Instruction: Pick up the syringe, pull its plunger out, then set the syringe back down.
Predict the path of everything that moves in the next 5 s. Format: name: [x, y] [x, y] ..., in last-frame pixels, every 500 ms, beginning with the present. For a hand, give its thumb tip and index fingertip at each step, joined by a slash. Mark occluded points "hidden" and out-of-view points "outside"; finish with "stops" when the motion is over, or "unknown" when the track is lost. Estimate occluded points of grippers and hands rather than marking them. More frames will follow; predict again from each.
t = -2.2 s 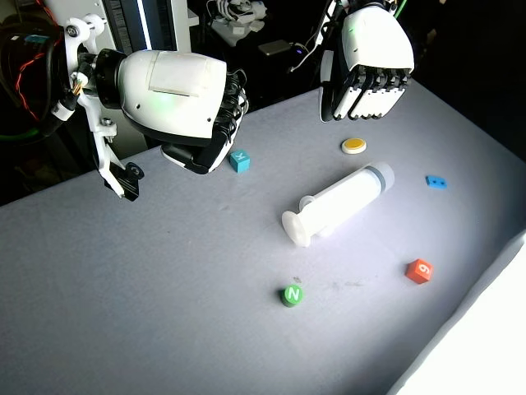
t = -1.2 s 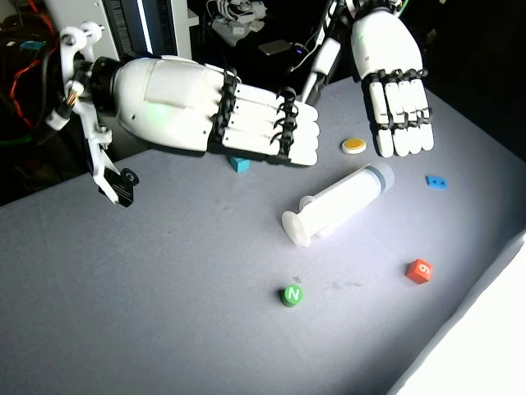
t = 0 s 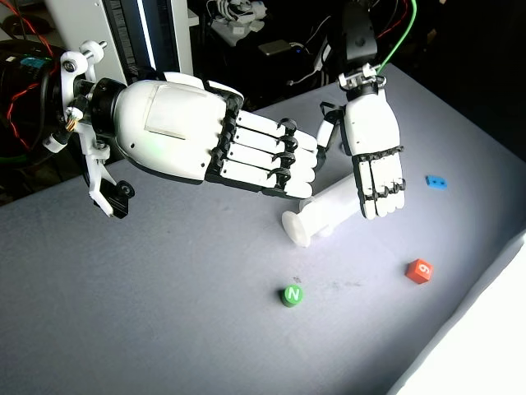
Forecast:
translucent white plastic syringe: [338, 203] [338, 203] [337, 202] [336, 197] [337, 191] [339, 185] [347, 174] [351, 169] [353, 167] stops
left robot hand: [242, 99]/[317, 145] [244, 99]/[318, 144] [245, 100]/[319, 146] [247, 101]/[322, 145] [253, 103]/[332, 144] [258, 105]/[343, 142] [272, 122]/[360, 163] [293, 143]/[383, 179] [306, 168]/[395, 197] [312, 180]/[397, 211] [316, 183]/[399, 218]
right robot hand: [315, 168]/[370, 219] [313, 178]/[365, 227] [314, 186]/[360, 233] [317, 185]/[355, 230] [320, 178]/[352, 219] [324, 170]/[349, 209] [326, 159]/[359, 203] [325, 154]/[363, 199] [324, 156]/[367, 197] [326, 159]/[370, 196] [328, 160]/[374, 196]

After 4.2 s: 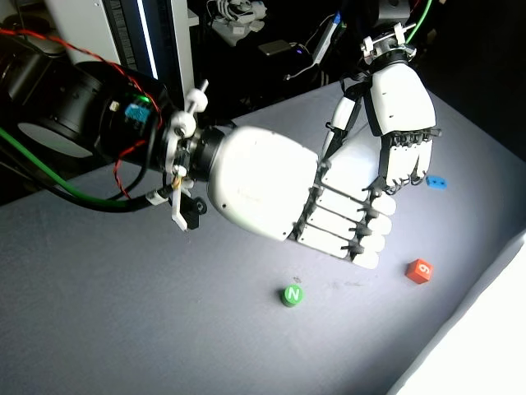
translucent white plastic syringe: [353, 167] [355, 167] [358, 167] [359, 167] [360, 167] [360, 166] [360, 166] [358, 166] [354, 171] [348, 178] [342, 184]
left robot hand: [309, 179]/[395, 207] [313, 182]/[398, 214] [318, 184]/[400, 221] [322, 188]/[401, 226] [324, 191]/[385, 220] [324, 192]/[365, 215] [325, 193]/[353, 212] [321, 193]/[349, 211] [311, 199]/[339, 221] [299, 208]/[329, 231] [286, 218]/[318, 242]
right robot hand: [324, 158]/[368, 197] [327, 159]/[372, 196] [330, 161]/[376, 196] [332, 162]/[379, 196] [332, 161]/[379, 196] stops

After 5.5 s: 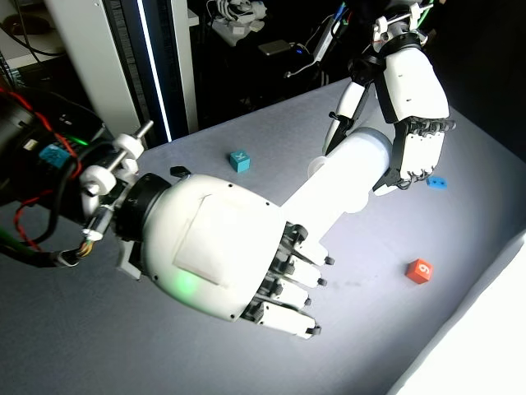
translucent white plastic syringe: [335, 193] [334, 198] [333, 203] [343, 203] [343, 199] [334, 204] [322, 207] [309, 206] [301, 205] [308, 216] [307, 215]
left robot hand: [268, 231]/[302, 257] [261, 242]/[295, 268] [257, 248]/[291, 275] [275, 204]/[348, 312] [264, 179]/[352, 300] [235, 176]/[314, 294] [223, 173]/[299, 289] [223, 169]/[301, 277] [225, 165]/[304, 270] stops
right robot hand: [324, 155]/[375, 194] [327, 156]/[378, 194] [329, 156]/[380, 194] [337, 158]/[388, 192] [338, 160]/[388, 193] [327, 165]/[371, 197] [313, 171]/[353, 203] [300, 177]/[336, 208] [292, 182]/[326, 211] [280, 177]/[357, 230] [288, 172]/[374, 228]

